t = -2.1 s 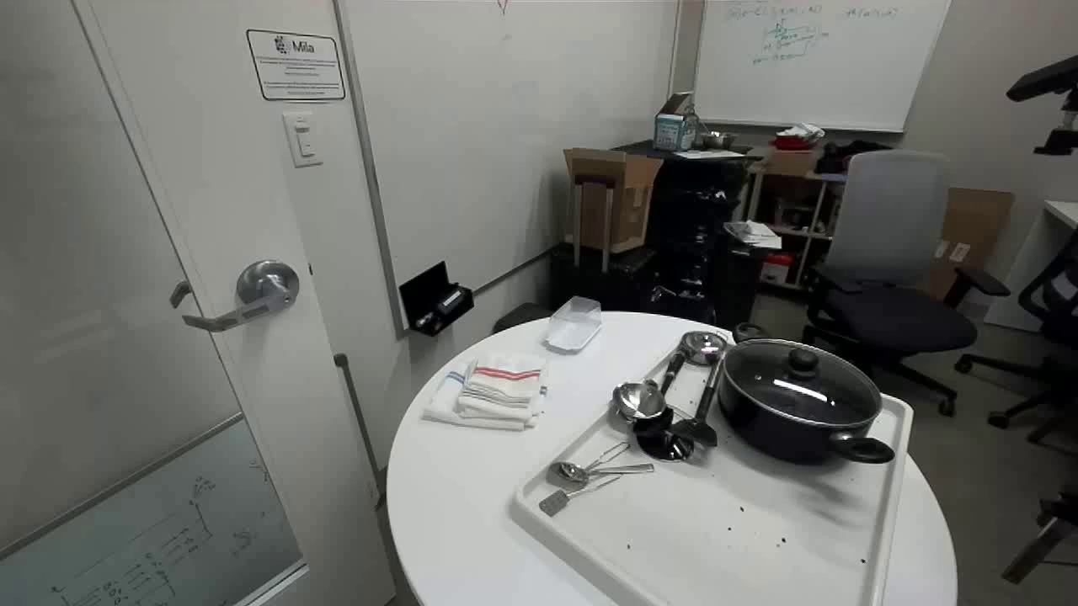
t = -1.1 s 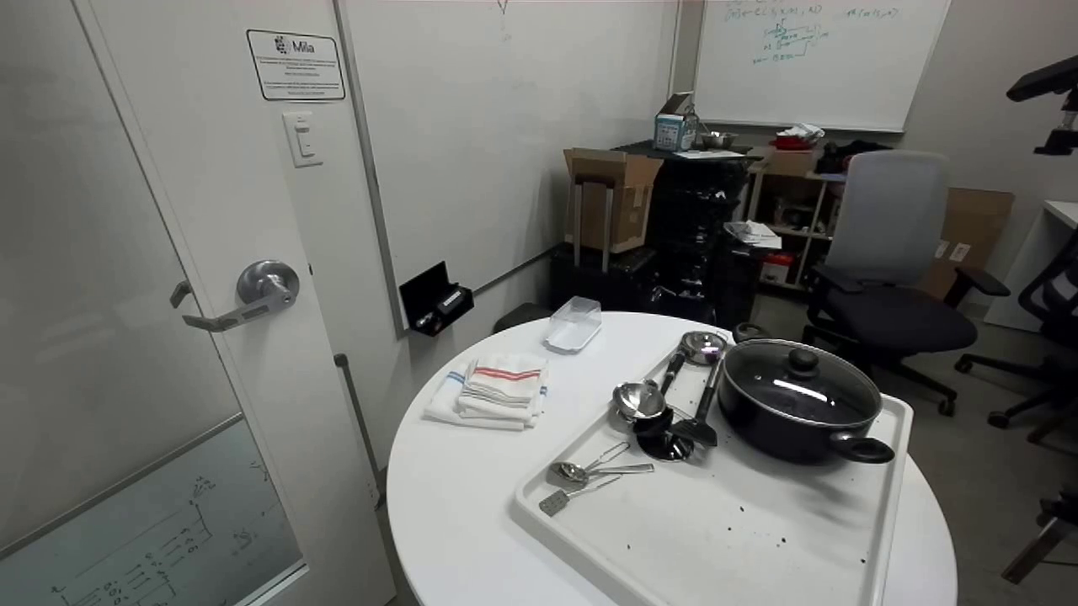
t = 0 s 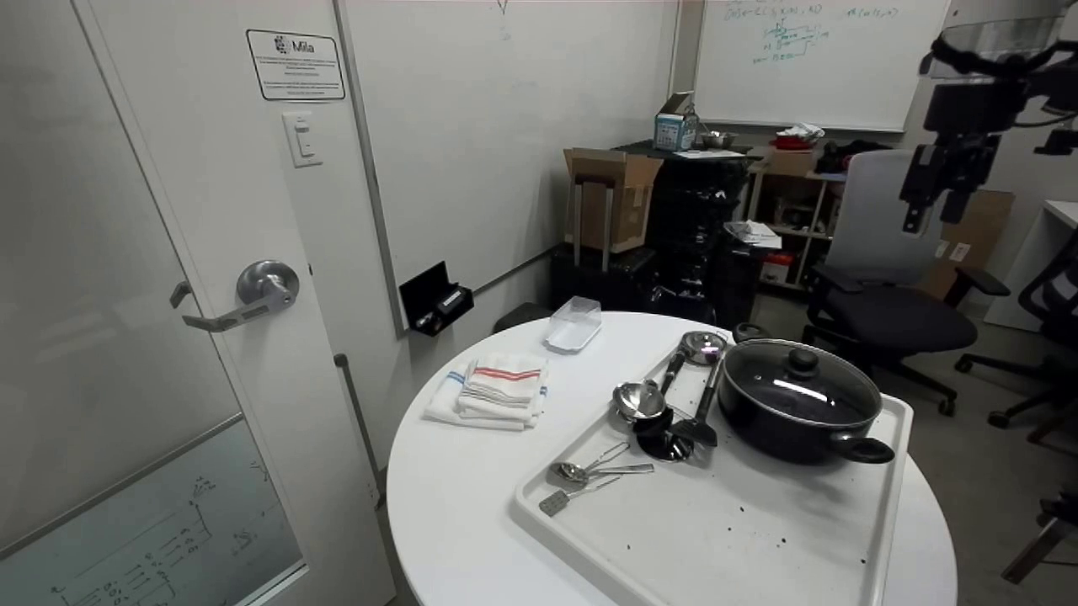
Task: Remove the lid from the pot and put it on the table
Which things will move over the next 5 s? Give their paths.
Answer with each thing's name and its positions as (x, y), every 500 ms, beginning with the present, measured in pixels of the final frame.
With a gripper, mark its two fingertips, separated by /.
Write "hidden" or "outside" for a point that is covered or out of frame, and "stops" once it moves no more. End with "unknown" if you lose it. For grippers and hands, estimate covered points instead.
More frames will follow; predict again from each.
glass pot lid with black knob: (802, 382) (802, 382) (802, 382) (802, 382) (802, 382) (802, 382) (802, 382) (807, 380) (808, 375) (818, 354) (828, 377)
gripper: (947, 221)/(911, 236) (889, 256)/(855, 271) (856, 292)/(823, 309) (828, 317)/(798, 335) (811, 333)/(782, 352) (817, 345)/(788, 365) (815, 352)/(797, 366) (814, 354)/(799, 365) (817, 350)/(802, 361) (826, 326)/(812, 337) (828, 327)/(819, 343)

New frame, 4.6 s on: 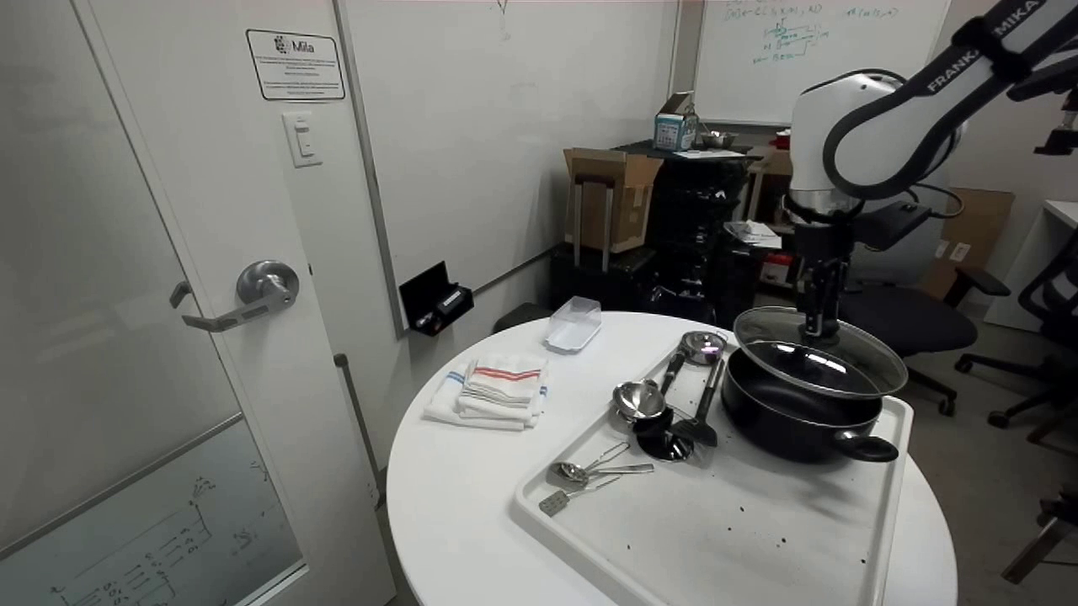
glass pot lid with black knob: (820, 350) (831, 384) (841, 418) (843, 455) (844, 492) (833, 499) (823, 507) (808, 518) (790, 532) (774, 537) (758, 540)
gripper: (828, 322)/(814, 333) (828, 334)/(820, 351) (833, 375)/(833, 400) (830, 413)/(836, 444) (830, 443)/(838, 477) (828, 456)/(836, 490) (812, 463)/(819, 496) (796, 470)/(802, 503) (780, 485)/(786, 518) (769, 495)/(773, 527) (757, 498)/(759, 529)

